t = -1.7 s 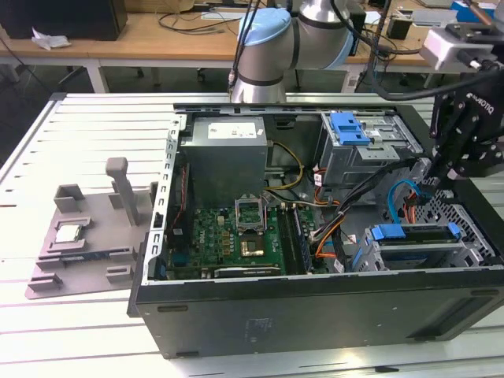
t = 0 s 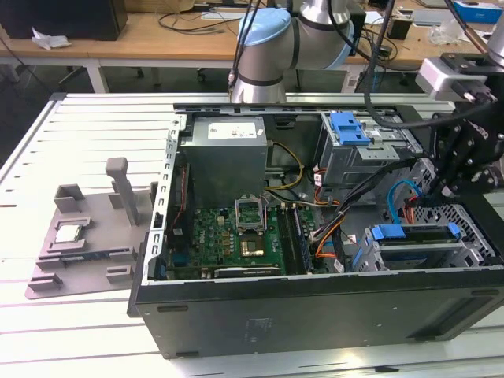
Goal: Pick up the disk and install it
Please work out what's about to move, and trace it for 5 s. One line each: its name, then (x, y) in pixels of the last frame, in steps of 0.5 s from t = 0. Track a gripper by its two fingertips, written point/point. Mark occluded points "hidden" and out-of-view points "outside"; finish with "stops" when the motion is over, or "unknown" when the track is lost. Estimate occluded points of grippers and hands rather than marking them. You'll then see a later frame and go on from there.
gripper: (434, 195)/(437, 199) (444, 215)/(446, 219) (442, 217)/(445, 221) stops

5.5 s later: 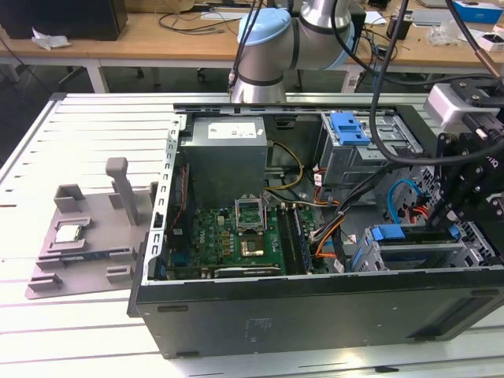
gripper: (440, 219)/(443, 223) (440, 220)/(443, 224) (440, 220)/(442, 224) (439, 219)/(442, 224) (438, 221)/(441, 225) (436, 223)/(439, 227) (436, 223)/(438, 228) (434, 217)/(442, 231) (439, 210)/(445, 220) (449, 204)/(449, 205) (449, 204)/(450, 204)

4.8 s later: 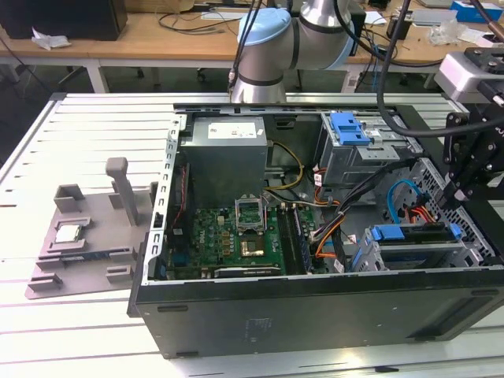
gripper: (449, 204)/(449, 204) (449, 204)/(450, 204) (446, 198)/(453, 211) (439, 191)/(449, 207) (422, 189)/(431, 205) (421, 189)/(430, 205) (424, 195)/(427, 199) (425, 196)/(427, 199) (428, 205)/(430, 208) (426, 213)/(428, 217) (426, 219)/(428, 222)

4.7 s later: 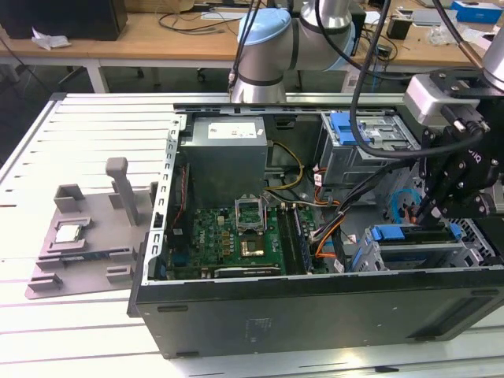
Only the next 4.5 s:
gripper: (426, 216)/(428, 220) (425, 219)/(427, 223) (427, 223)/(429, 227) (428, 225)/(430, 229) (427, 226)/(429, 230) (425, 226)/(427, 229) (423, 222)/(424, 226) (422, 220)/(423, 224) (421, 219)/(424, 225) (423, 209)/(427, 218)

